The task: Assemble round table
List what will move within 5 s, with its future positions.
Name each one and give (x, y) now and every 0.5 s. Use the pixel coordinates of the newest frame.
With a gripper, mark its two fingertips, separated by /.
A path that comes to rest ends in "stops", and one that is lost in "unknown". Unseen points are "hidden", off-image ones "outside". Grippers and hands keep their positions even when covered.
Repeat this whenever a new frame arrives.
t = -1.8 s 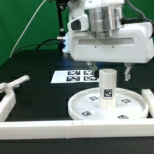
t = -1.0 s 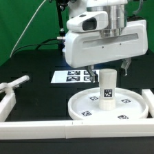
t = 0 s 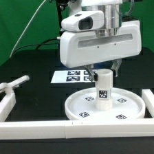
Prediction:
white cylindrical table leg: (104, 85) (105, 85) (106, 85) (108, 86) (108, 86) (108, 86) (109, 86) (107, 86) (106, 86) (107, 86) (108, 86)
white round tabletop: (105, 106) (107, 106) (108, 106) stops
gripper: (96, 80)/(111, 77) (100, 79)/(117, 79) (99, 79)/(112, 81) (95, 79)/(117, 81) (94, 81)/(121, 79) (97, 82)/(119, 78) (101, 81)/(116, 79) (99, 81)/(116, 82) (100, 80)/(112, 82) (102, 79)/(111, 82) (95, 78)/(121, 79)

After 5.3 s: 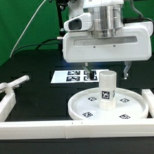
gripper: (94, 79)/(121, 78) (100, 81)/(123, 77) (100, 84)/(117, 78) (102, 83)/(114, 80) (101, 82)/(117, 82) (99, 82)/(115, 83) (100, 81)/(114, 84) (105, 80)/(110, 84) (109, 80)/(108, 84) (103, 79)/(114, 84) (97, 81)/(119, 84)

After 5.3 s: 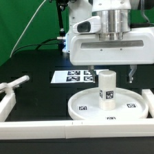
gripper: (99, 82)/(126, 82) (99, 83)/(124, 80) (96, 84)/(119, 80) (100, 83)/(116, 82) (100, 83)/(116, 84) (100, 83)/(115, 84) (96, 69)/(120, 70) (95, 68)/(119, 69) (67, 58)/(91, 57) (63, 60)/(88, 59) (25, 62)/(47, 61)

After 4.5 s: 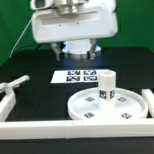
white cross-shaped table base: (8, 86) (8, 86) (8, 86) (9, 86) (10, 86) (11, 86) (10, 86) (9, 86) (5, 87) (3, 88) (2, 88)
gripper: (63, 60)/(88, 59) (25, 62)/(47, 61) (12, 65)/(34, 63) (5, 70)/(25, 68) (1, 78)/(21, 77) outside/(19, 82) outside/(19, 83) outside/(18, 87) (1, 86)/(14, 87) (3, 83)/(4, 83) (12, 83)/(12, 83)

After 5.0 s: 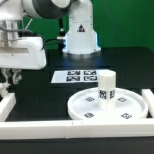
gripper: (12, 83)/(12, 83) (6, 79)/(18, 79) (1, 78)/(20, 78) (1, 78)/(20, 78) outside/(18, 78) outside/(11, 74) outside/(4, 76) outside/(5, 76) outside/(9, 80) outside/(10, 83) outside/(11, 84)

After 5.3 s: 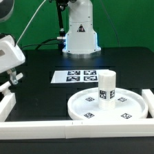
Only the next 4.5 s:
white cross-shaped table base: (4, 87) (4, 86) (9, 84) (31, 77) (31, 77) (54, 72) (70, 64) (79, 53) (89, 54) (101, 58)
gripper: outside/(12, 86) outside/(10, 87) outside/(11, 86) (23, 79)/(37, 76) (25, 79)/(38, 77) (52, 70)/(67, 69) (60, 63)/(77, 64) (71, 53)/(90, 53) (86, 56)/(105, 58) (89, 58)/(108, 60)

